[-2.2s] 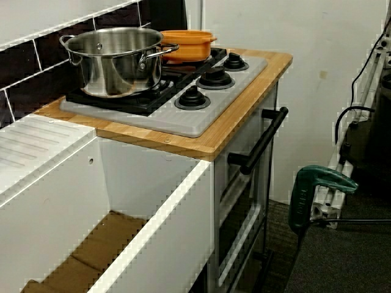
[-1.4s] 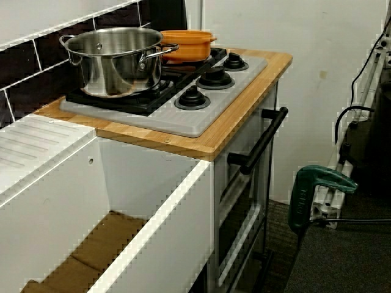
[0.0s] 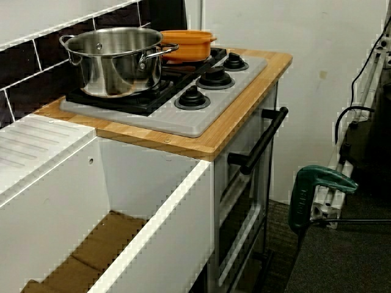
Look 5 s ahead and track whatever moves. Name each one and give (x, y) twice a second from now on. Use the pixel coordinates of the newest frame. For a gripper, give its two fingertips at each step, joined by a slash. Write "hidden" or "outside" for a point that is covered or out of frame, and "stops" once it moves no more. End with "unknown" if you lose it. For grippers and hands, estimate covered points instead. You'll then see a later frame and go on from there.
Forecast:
orange pot: (185, 46) (185, 46) (185, 46) (185, 46) (185, 46) (185, 46) (186, 46) (185, 46) (182, 45) (175, 27) (168, 9)
black robot gripper: outside outside (171, 6)/(192, 4) (166, 18)/(192, 13) (162, 29)/(192, 22) (164, 36)/(189, 28) (166, 42)/(186, 34) (168, 47)/(182, 39) (167, 46)/(175, 41) (161, 28)/(167, 24) (154, 10)/(160, 7)

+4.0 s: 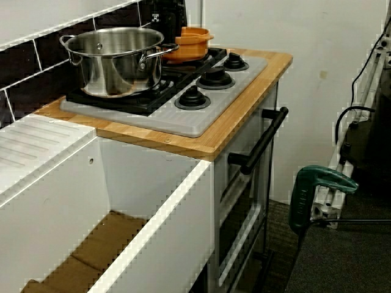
orange pot: (182, 45) (175, 27) (168, 9) (155, 2) (138, 1) (121, 0) (111, 0) hidden hidden hidden hidden
black robot gripper: (167, 46)/(175, 41) (161, 28)/(167, 24) (154, 10)/(160, 7) outside outside outside outside outside outside outside outside

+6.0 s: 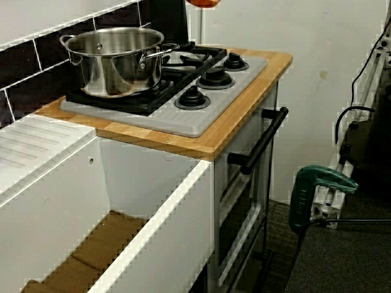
orange pot: (197, 0) (196, 0) (195, 0) hidden hidden (189, 7) (196, 25) (197, 32) (194, 29) (192, 31) (191, 36)
black robot gripper: outside outside outside outside outside (169, 8)/(175, 5) (168, 25)/(175, 22) (167, 30)/(174, 28) (165, 26)/(173, 23) (161, 27)/(174, 23) (157, 31)/(178, 28)

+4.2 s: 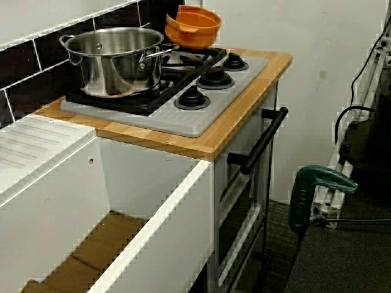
orange pot: (193, 27) (192, 33) (190, 38) (189, 40) (189, 40) (189, 40) (189, 40) (189, 40) (189, 40) stops
black robot gripper: (164, 24)/(172, 21) (159, 28)/(176, 25) (155, 33)/(179, 30) (154, 32)/(182, 30) (155, 28)/(184, 26) (159, 25)/(189, 23) (173, 22)/(205, 21) (187, 21)/(220, 20) (191, 26)/(221, 26) (193, 32)/(219, 35) (196, 37)/(217, 41)

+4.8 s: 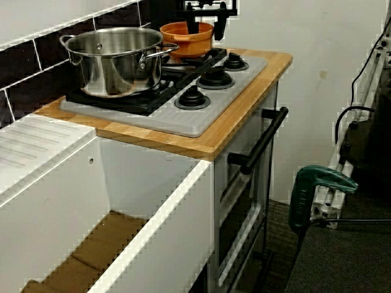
orange pot: (187, 40) (185, 40) (182, 34) (177, 17) (172, 0) hidden hidden hidden hidden hidden (191, 19)
black robot gripper: (194, 36)/(218, 40) (200, 38)/(215, 43) (204, 39)/(214, 44) outside outside outside outside outside outside outside (211, 16)/(222, 19)

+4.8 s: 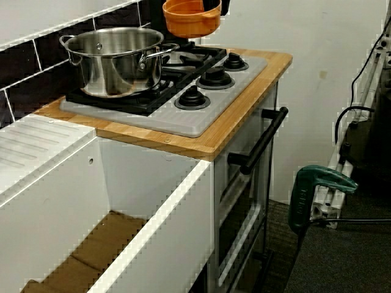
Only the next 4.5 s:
orange pot: (192, 16) (190, 24) (188, 31) (188, 36) (189, 40) (189, 43) stops
black robot gripper: (213, 13)/(224, 15) (210, 21)/(221, 23) (207, 29)/(217, 32) (203, 31)/(218, 31) (199, 29)/(222, 26) (194, 27)/(221, 21) (182, 27)/(208, 21) (176, 33)/(201, 26) (174, 42)/(198, 34) (172, 50)/(196, 40)

